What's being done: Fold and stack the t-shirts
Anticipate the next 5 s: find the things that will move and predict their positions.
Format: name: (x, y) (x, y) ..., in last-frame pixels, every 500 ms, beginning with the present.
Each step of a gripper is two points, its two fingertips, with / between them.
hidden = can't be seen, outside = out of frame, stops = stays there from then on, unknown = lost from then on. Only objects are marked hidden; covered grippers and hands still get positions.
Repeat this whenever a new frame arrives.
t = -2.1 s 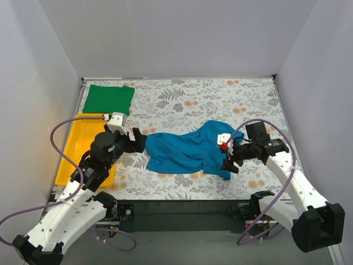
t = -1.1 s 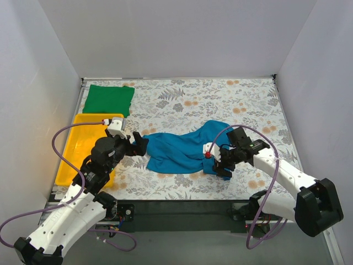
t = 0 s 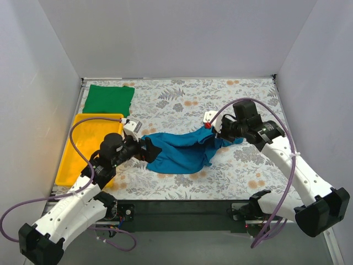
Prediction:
teal t-shirt: (189, 149) (192, 146) (194, 144) (194, 143) (195, 142) (194, 138) (194, 125) (202, 119) (206, 129) (198, 156) (188, 159)
robot's left gripper: (148, 142)/(162, 149) (153, 143)/(166, 151) (163, 142)/(177, 152) (162, 129)/(177, 138) (174, 132)/(179, 136) (169, 120)/(171, 121) (151, 88)/(153, 89) (144, 82)/(145, 83) (128, 88)/(129, 90) (166, 100)/(167, 101) (166, 118)/(167, 118)
robot's right gripper: (215, 134)/(215, 134) (218, 119)/(218, 119) (221, 108)/(221, 108) (225, 106)/(225, 106) (228, 105)/(228, 105) (232, 105)/(232, 105) (249, 82)/(249, 82) (275, 72)/(275, 72) (318, 86)/(318, 86) (257, 91)/(257, 91) (239, 116)/(239, 116)

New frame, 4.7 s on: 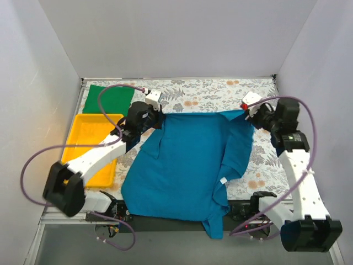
teal t-shirt: (190, 167) (187, 155) (185, 147) (185, 148) (185, 148) (185, 148) (185, 148) (185, 148) (186, 147) (189, 146) (196, 145)
robot's left gripper: (164, 115)/(165, 115) (166, 114)/(167, 114) (158, 98)/(168, 98) (135, 106)/(150, 106) (135, 137)/(149, 140) (137, 137)/(150, 140) stops
robot's right gripper: (247, 111)/(247, 111) (238, 110)/(238, 110) (229, 94)/(243, 87) (228, 136)/(238, 123) (227, 154)/(235, 145) (237, 148)/(245, 146) (237, 140)/(244, 140) (235, 141)/(240, 142) (238, 142)/(238, 142) (255, 131)/(255, 131) (261, 126)/(270, 124)

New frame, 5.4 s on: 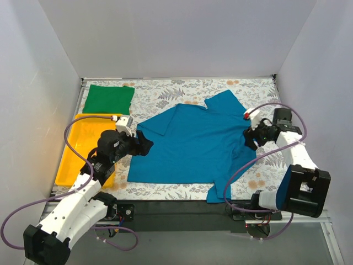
robot's left gripper: (140, 140)/(153, 142) (151, 137)/(160, 137) (159, 131)/(167, 132) (159, 132)/(163, 133) (158, 124)/(159, 124) (140, 97)/(151, 98) (145, 111)/(157, 111) (135, 134)/(147, 134) (137, 140)/(149, 140) stops
robot's right gripper: (244, 145)/(252, 135) (220, 159)/(224, 149) (223, 155)/(228, 146) (223, 155)/(228, 146) (223, 155)/(228, 146) (225, 154)/(230, 145) (228, 154)/(234, 146) (242, 154)/(250, 148) (245, 157)/(253, 152) (248, 162)/(253, 159) (263, 162)/(263, 162)

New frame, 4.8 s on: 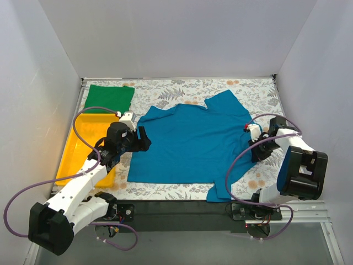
teal t-shirt: (196, 144) (204, 146) (207, 146) stops
robot's left gripper: (138, 142)/(151, 142) (139, 142)/(151, 143) (142, 144)/(154, 144) (152, 124)/(162, 124) (154, 112)/(162, 112) (158, 112)/(163, 112) stops
robot's right gripper: (253, 161)/(253, 161) (272, 164)/(272, 164) (265, 160)/(272, 155) (228, 152)/(232, 146) stops

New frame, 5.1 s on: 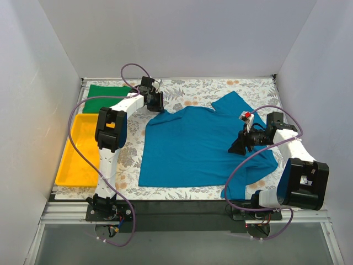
robot's left gripper: (160, 112)/(163, 112) (160, 111)/(163, 111) (160, 111)/(161, 111) (160, 111)/(161, 111) (158, 112)/(159, 112) (157, 114)/(158, 114) (157, 105)/(158, 105) (156, 107)/(156, 107) (154, 109)/(155, 109) stops
robot's right gripper: (228, 151)/(231, 145) (228, 150)/(232, 145) (228, 150)/(232, 145) (228, 150)/(232, 145) (228, 150)/(232, 145) (228, 150)/(232, 145) (228, 151)/(232, 146) (228, 150)/(232, 145) (235, 108)/(243, 105) (235, 96)/(244, 95) (237, 92)/(247, 89)

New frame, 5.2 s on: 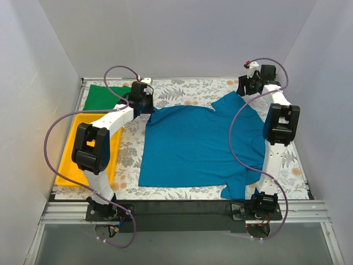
robot's right gripper: (237, 92)/(246, 89) (237, 93)/(246, 91) (237, 95)/(246, 92) (239, 97)/(248, 94) (240, 100)/(249, 96) (240, 99)/(248, 95) (239, 102)/(241, 101) (238, 103)/(242, 102) (237, 94)/(242, 93) (235, 95)/(240, 95) (234, 95)/(239, 94)

